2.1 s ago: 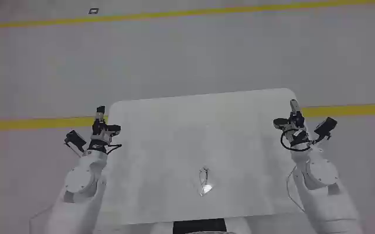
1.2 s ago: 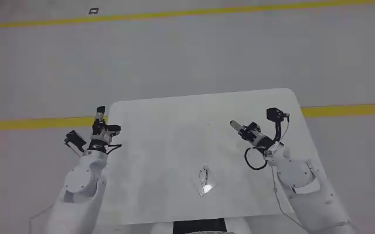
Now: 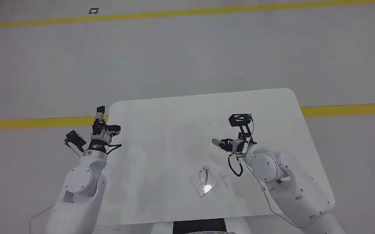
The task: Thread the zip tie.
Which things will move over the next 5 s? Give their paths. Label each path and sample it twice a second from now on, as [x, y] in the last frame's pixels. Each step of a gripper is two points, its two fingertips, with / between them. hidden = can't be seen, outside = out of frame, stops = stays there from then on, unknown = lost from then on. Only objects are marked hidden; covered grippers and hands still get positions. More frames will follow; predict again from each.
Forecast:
robot's right gripper: [211, 140]/[240, 138] [211, 140]/[240, 138] [203, 154]/[233, 145] [194, 171]/[224, 157] [192, 177]/[221, 163] [189, 183]/[218, 167] [187, 185]/[216, 169] [185, 191]/[213, 175] [185, 192]/[213, 176] [187, 191]/[209, 178] [194, 184]/[210, 176]

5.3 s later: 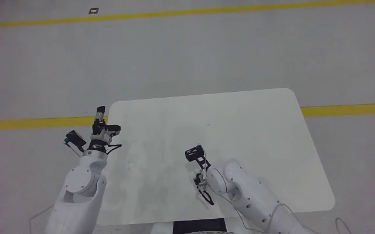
robot's right gripper: [193, 181]/[209, 173] [191, 174]/[207, 167] [194, 179]/[207, 173] [197, 178]/[206, 174] [198, 177]/[204, 175] [199, 177]/[204, 175] [202, 176]/[202, 175] [200, 176]/[201, 176] [198, 175]/[198, 175] [192, 177]/[200, 173] [193, 176]/[199, 173]

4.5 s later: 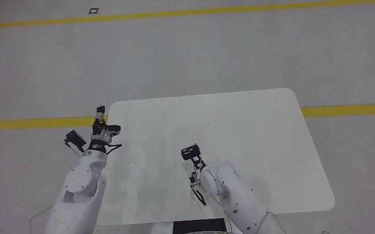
black zip tie: hidden hidden hidden [196, 172] [196, 172] [197, 150] [198, 146] [199, 143] [199, 139] [199, 135] [198, 131]
robot's left gripper: [115, 127]/[101, 107] [115, 127]/[101, 107] [115, 127]/[101, 107] [115, 127]/[101, 107] [115, 127]/[101, 107] [115, 127]/[101, 107] [115, 127]/[101, 107] [111, 118]/[110, 107] [113, 114]/[124, 111] [137, 115]/[160, 125] [145, 118]/[173, 138]
robot's right gripper: [192, 177]/[200, 173] [193, 176]/[199, 173] [196, 174]/[197, 174] [196, 171]/[196, 171] [196, 171]/[196, 171] [196, 148]/[196, 148] [197, 147]/[197, 147] [198, 138]/[199, 138] [199, 139]/[199, 139] [198, 134]/[199, 134] [198, 130]/[198, 130]

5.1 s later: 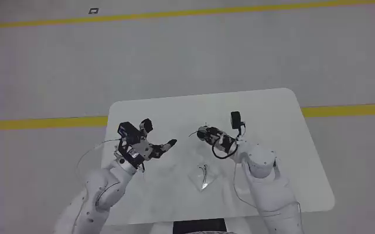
robot's left gripper: [148, 120]/[176, 142] [153, 125]/[179, 149] [166, 130]/[189, 155] [172, 132]/[194, 159] [169, 128]/[190, 153] [169, 128]/[190, 153] [172, 129]/[193, 155] [172, 127]/[193, 153] [175, 129]/[190, 146] [184, 137]/[184, 138] [184, 135]/[187, 140]

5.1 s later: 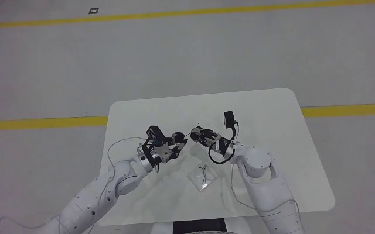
black zip tie: [192, 132] [192, 132] [192, 132] [188, 131] [181, 131] [179, 131] [178, 133] [176, 135] [174, 138] [173, 140] [171, 143]
robot's left gripper: [184, 135]/[187, 139] [185, 134]/[188, 137] [187, 134]/[188, 135] [185, 133]/[186, 134] [177, 133]/[177, 133] [175, 130]/[175, 131] [177, 134]/[177, 134] [177, 132]/[177, 132] [174, 137]/[174, 137] [168, 142]/[168, 142] [167, 146]/[167, 146]
robot's right gripper: [191, 130]/[192, 130] [191, 130]/[192, 130] [191, 130]/[192, 130] [191, 129]/[192, 130] [192, 122]/[197, 140] stops

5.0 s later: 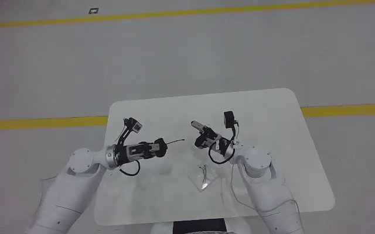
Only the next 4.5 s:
robot's right gripper: [192, 121]/[197, 140] [189, 124]/[190, 142] [187, 128]/[186, 144] [191, 126]/[184, 144] [190, 129]/[184, 143] [184, 133]/[181, 139] [183, 135]/[182, 138] [183, 138]/[182, 140] [183, 139]/[183, 139] [185, 136]/[185, 136]

